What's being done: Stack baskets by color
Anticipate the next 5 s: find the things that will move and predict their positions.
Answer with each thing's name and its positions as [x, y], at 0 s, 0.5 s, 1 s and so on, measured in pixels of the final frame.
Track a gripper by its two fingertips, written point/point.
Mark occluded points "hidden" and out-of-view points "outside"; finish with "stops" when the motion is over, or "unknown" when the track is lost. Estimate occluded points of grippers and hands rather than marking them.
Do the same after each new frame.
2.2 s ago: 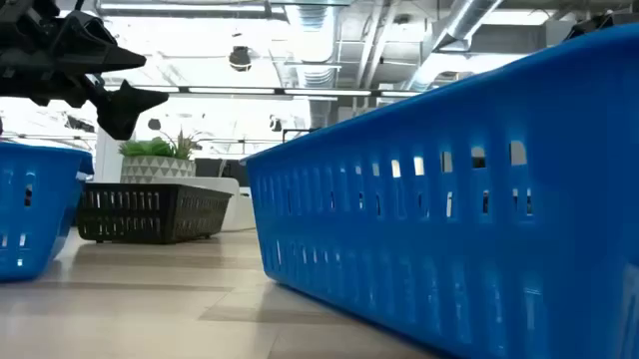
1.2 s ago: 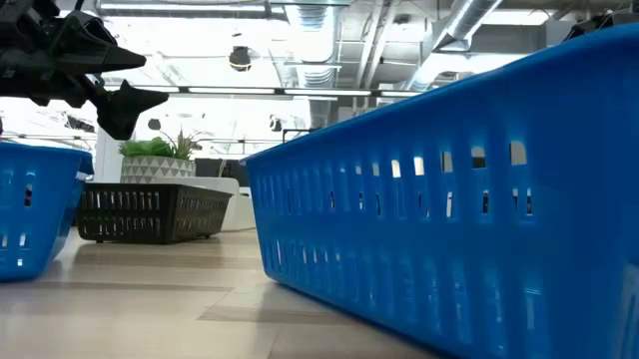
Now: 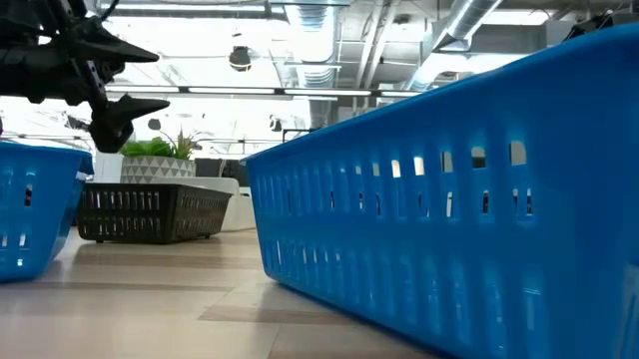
robot's left gripper: [167, 105]/[156, 63] [176, 101]/[176, 63] [192, 20]/outside [254, 21]/outside [278, 68]/[299, 42] [300, 123]/[323, 108] [339, 151]/[361, 140] [350, 150]/[364, 148] [348, 179]/[360, 179] [340, 196]/[345, 198] [332, 180]/[332, 180]
robot's right gripper: [504, 104]/[496, 119] [504, 83]/[496, 104] [499, 73]/[493, 100] [488, 32]/[491, 49] [485, 96]/[496, 104] [488, 120]/[500, 126] [486, 127]/[498, 132] [489, 129]/[501, 133] stops

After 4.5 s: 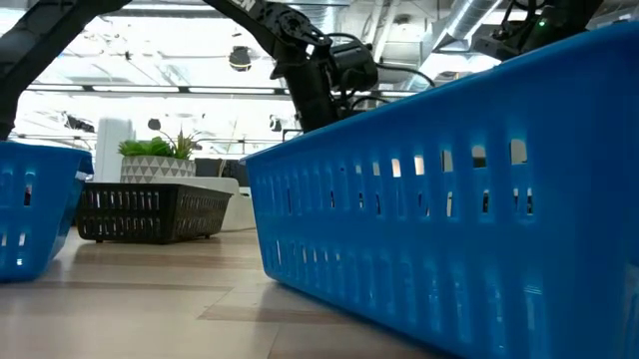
white plastic basket: hidden hidden [384, 132] [395, 122] [403, 115] [405, 114] [407, 114] [414, 112] [419, 101] [421, 84] [425, 40]
robot's left gripper: [340, 196]/[345, 198] [332, 180]/[332, 180] [345, 123]/[345, 123] [358, 105]/[358, 105] [353, 109]/[353, 109] [355, 109]/[355, 109] [364, 102]/[364, 102] [369, 99]/[369, 99] [388, 76]/[383, 81] [379, 29]/[382, 47] outside
robot's right gripper: [491, 131]/[503, 135] [491, 131]/[503, 135] [497, 128]/[510, 131] [455, 103]/[472, 113] [449, 90]/[464, 105] [457, 65]/[470, 82] [448, 104]/[463, 115] [457, 116]/[459, 117] [466, 112]/[466, 113] [461, 102]/[461, 102] [457, 65]/[457, 65]

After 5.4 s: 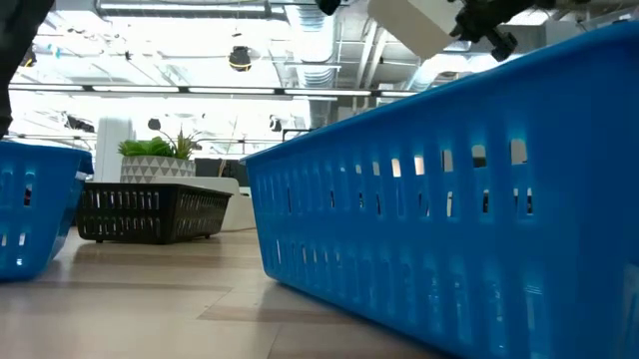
white plastic basket: [419, 16] [405, 13] [398, 10] [398, 9] [381, 22] [295, 54] [243, 99] [220, 139] [209, 152] [203, 173] [203, 177]
robot's left gripper: outside [374, 13]/outside [374, 15]/[379, 10] [364, 8]/[364, 8] [347, 18]/[347, 18] [261, 51]/[261, 51] [217, 87]/[217, 87] [197, 128]/[197, 128] [189, 140]/[189, 140] [181, 143]/[191, 143] [211, 118]/[222, 116]
robot's right gripper: [448, 44]/[448, 44] [425, 44]/[425, 44] [427, 27]/[427, 27] [413, 28]/[423, 39] [427, 64]/[440, 80] [442, 82]/[455, 97] stops

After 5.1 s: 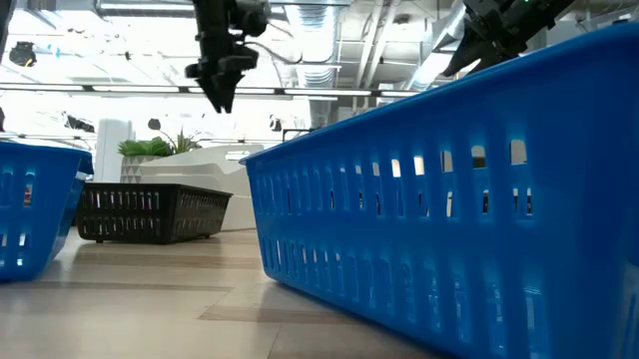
white plastic basket: [203, 177] [203, 177] [203, 177] [203, 177] [203, 177] [201, 171] [198, 163] [194, 173] [190, 183] stops
robot's left gripper: [221, 112]/[229, 112] [218, 106]/[230, 103] [236, 143]/[251, 143] [224, 176]/[240, 177] [233, 177]/[234, 177] [234, 159]/[234, 159] [215, 150]/[215, 150] [211, 160]/[211, 160] [209, 162]/[219, 164] [221, 167]/[237, 168] [298, 127]/[311, 120]
robot's right gripper: [442, 85]/[456, 100] [442, 85]/[456, 101] [442, 85]/[456, 100] [442, 85]/[456, 101] [442, 85]/[456, 101] [442, 85]/[456, 101] [442, 85]/[456, 100] [442, 85]/[456, 100] [442, 85]/[456, 100] [442, 85]/[456, 100] [458, 117]/[479, 127]

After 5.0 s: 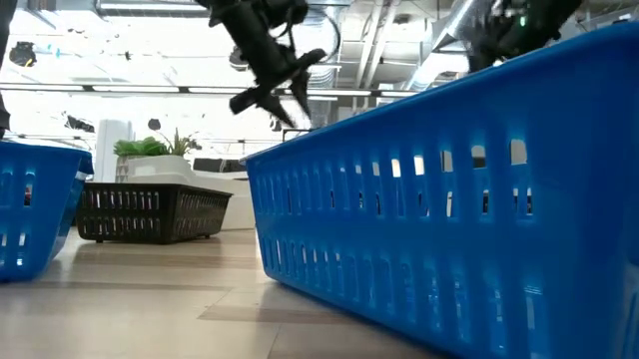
white plastic basket: hidden hidden hidden hidden hidden hidden hidden [329, 97] [222, 94] [195, 129] [188, 146]
robot's left gripper: [298, 127]/[311, 120] [304, 68]/[316, 60] [279, 64]/[292, 59] [309, 117]/[323, 111] [342, 185]/[363, 181] [344, 204]/[354, 202] [364, 175]/[364, 175] [290, 72]/[290, 72] [193, 87]/[193, 87] [181, 121]/[181, 121] [172, 137]/[172, 137]
robot's right gripper: [458, 117]/[479, 127] [452, 197]/[477, 196] [361, 184]/[380, 201] [413, 94]/[430, 116] [452, 81]/[469, 103] [454, 81]/[471, 103] [455, 82]/[471, 104] [455, 83]/[472, 104] [455, 83]/[472, 104] [453, 89]/[470, 109] [454, 92]/[471, 112]

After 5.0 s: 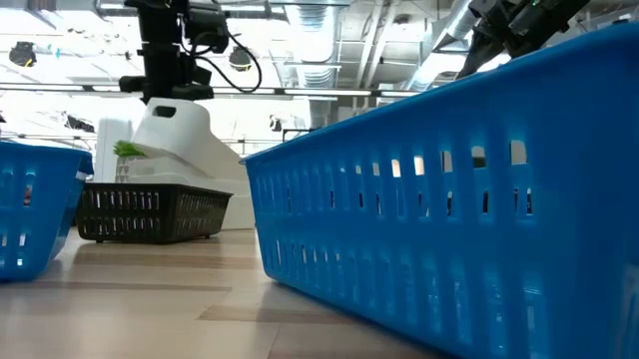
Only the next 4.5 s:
white plastic basket: [190, 185] [195, 187] [197, 188] [200, 188] stops
white plastic basket: [188, 146] [197, 147] [198, 158] [200, 168] [204, 175] stops
black slotted basket: [154, 212] [154, 212] [154, 212] [154, 212] [154, 212] [154, 212] [154, 212] [161, 211] [174, 208] [187, 205]
robot's left gripper: [172, 137]/[172, 137] [185, 133]/[185, 133] [180, 150]/[180, 150] [176, 167]/[178, 167] [194, 159]/[212, 157] [229, 97]/[246, 89] [192, 75]/[212, 60] [123, 144]/[149, 135] [102, 214]/[131, 204] [145, 198]/[145, 198]
robot's right gripper: [454, 92]/[471, 112] [454, 92]/[471, 112] [454, 92]/[471, 112] [454, 92]/[471, 112] [454, 92]/[471, 112] [466, 110]/[486, 127] [469, 123]/[488, 140] [471, 137]/[489, 152] stops

